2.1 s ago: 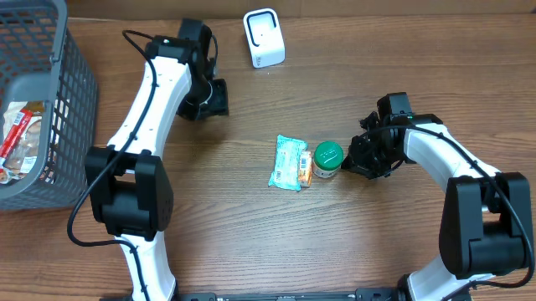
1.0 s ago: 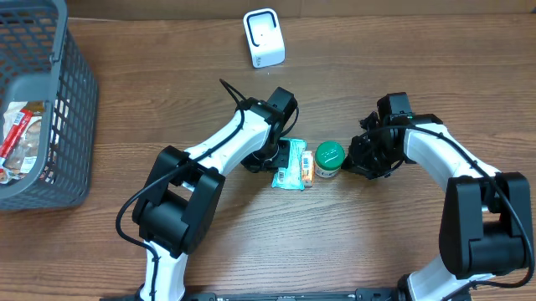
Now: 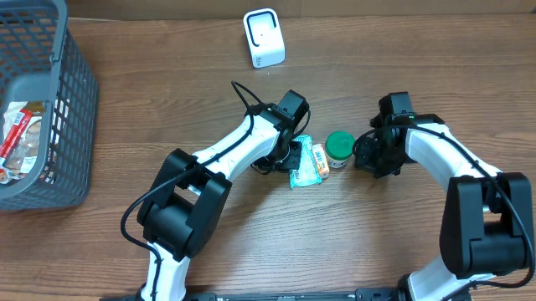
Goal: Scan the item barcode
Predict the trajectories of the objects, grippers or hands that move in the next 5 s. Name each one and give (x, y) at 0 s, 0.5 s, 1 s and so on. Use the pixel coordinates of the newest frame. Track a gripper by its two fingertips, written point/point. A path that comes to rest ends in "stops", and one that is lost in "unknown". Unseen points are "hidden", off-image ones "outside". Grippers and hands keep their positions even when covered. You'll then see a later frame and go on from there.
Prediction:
beige and brown snack bag: (30, 142) (30, 142) (30, 142) (30, 142) (30, 142) (28, 142) (19, 140) stops
robot's left gripper: (283, 169)/(286, 169) (286, 160)/(291, 161) (290, 161)/(291, 161) (269, 137)/(276, 138) (169, 40)/(216, 46) (37, 52)/(90, 44) outside/(13, 69) outside/(15, 85) outside outside outside/(18, 126)
robot's right gripper: (358, 165)/(363, 167) (368, 156)/(373, 158) (379, 153)/(382, 154) (378, 96)/(415, 111) stops

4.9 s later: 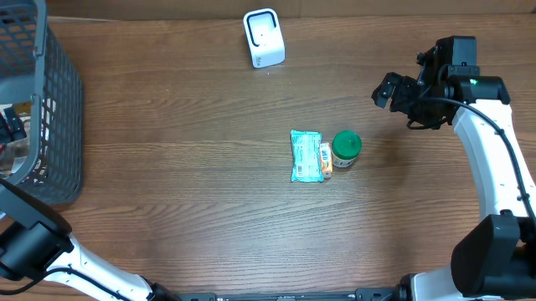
beige and brown snack bag: (19, 140) (19, 140) (18, 142) (18, 141) (18, 139) (18, 139) (19, 138) (22, 134) (30, 128) stops
red stick packet: (3, 137) hidden hidden hidden hidden hidden (15, 135) hidden (27, 140) stops
robot's left gripper: outside/(18, 126) outside/(36, 136) (20, 143)/(24, 142) (14, 127)/(14, 127) outside outside (8, 126)/(8, 126) (8, 143)/(24, 138) outside/(33, 130) (3, 133)/(43, 120) (19, 140)/(56, 128)

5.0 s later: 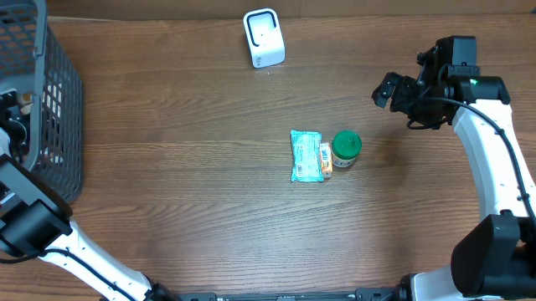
beige and brown snack bag: (28, 127) (26, 126) (7, 97) (33, 64) (105, 111) (186, 161) (218, 170) (215, 169) stops
red stick packet: (25, 139) (23, 133) (6, 110) (27, 91) (99, 129) (180, 169) (219, 179) (220, 177) stops
robot's left gripper: (19, 140)/(56, 128) (31, 128)/(32, 127) outside/(0, 107) outside (112, 126)/(113, 126) (182, 159)/(182, 159) (213, 171)/(225, 170) (202, 153)/(236, 151) (134, 136)/(141, 134) (81, 151)/(86, 148) (57, 161)/(62, 157)

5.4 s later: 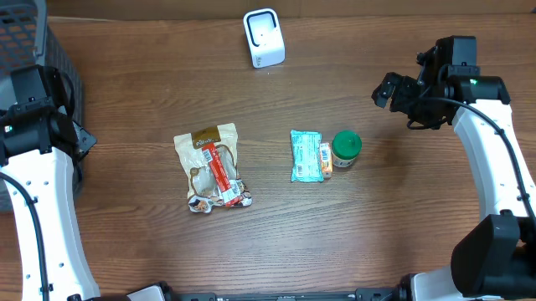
robot's left gripper: (59, 161)/(64, 155) (83, 158)/(99, 143) (168, 150)/(179, 142) (221, 180)/(233, 176) (175, 178)/(207, 158) (127, 187)/(160, 159) stops
robot's right gripper: (375, 96)/(411, 110) (375, 96)/(411, 110) (375, 96)/(411, 110) (375, 96)/(411, 110) (375, 96)/(411, 110) (375, 96)/(411, 110) (375, 96)/(411, 110) (374, 96)/(410, 111) (375, 115)/(388, 122) (313, 149)/(333, 149) (309, 169)/(329, 168)

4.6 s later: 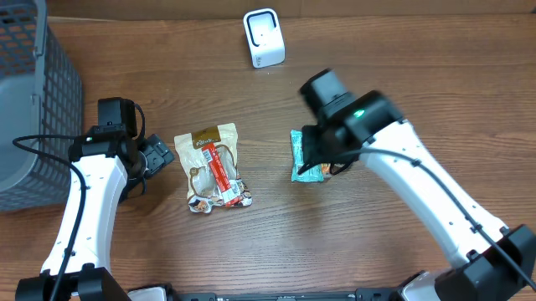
robot's right gripper: (307, 154)/(327, 153) (311, 168)/(331, 168) (311, 169)/(330, 168) (312, 169)/(331, 168) (317, 167)/(335, 166) (317, 169)/(336, 168) (318, 172)/(337, 170) (321, 173)/(334, 172) (325, 164)/(328, 164) (305, 147)/(307, 147) (278, 147)/(280, 147)

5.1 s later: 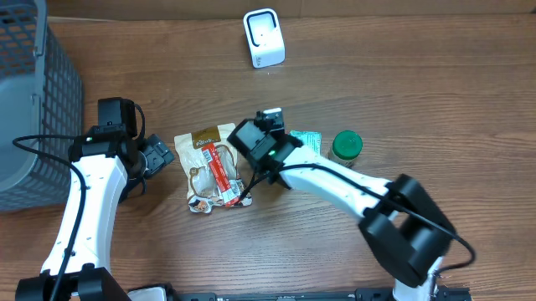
small orange packet: hidden hidden (275, 139) (275, 139) (275, 139) (272, 139) (267, 140) (259, 142) stops
robot's right gripper: (279, 151)/(281, 150) (263, 152)/(291, 146) (266, 128)/(299, 124) (294, 131)/(297, 131) (289, 133)/(289, 133) (283, 139)/(283, 139) (274, 142)/(274, 142) (268, 142)/(279, 142) (268, 146)/(280, 147) (264, 142)/(276, 143) (262, 150)/(273, 150)

